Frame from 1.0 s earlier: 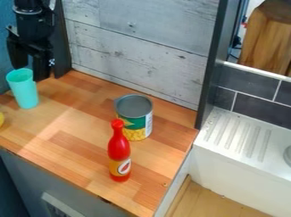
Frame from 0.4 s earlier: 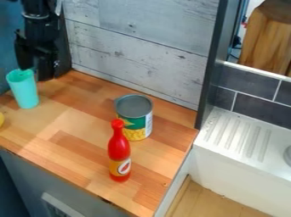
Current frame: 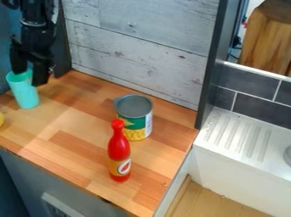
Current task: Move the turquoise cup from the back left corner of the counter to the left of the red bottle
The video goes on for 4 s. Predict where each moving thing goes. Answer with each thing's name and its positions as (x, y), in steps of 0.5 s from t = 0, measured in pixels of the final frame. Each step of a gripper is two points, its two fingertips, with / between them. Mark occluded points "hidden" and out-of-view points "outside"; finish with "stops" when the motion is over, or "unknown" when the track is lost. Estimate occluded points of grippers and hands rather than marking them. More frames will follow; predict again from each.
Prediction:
turquoise cup: (23, 88) (24, 87) (25, 86) (26, 83) (10, 75) (34, 96) (52, 120) (59, 128) (57, 129)
black robot gripper: (20, 72)/(40, 85) (23, 79)/(41, 91) (28, 84)/(45, 96) (30, 84)/(35, 89) (15, 74)/(20, 80) (37, 95)/(42, 101) (54, 121)/(59, 127) (61, 129)/(67, 139) (51, 117)/(64, 130)

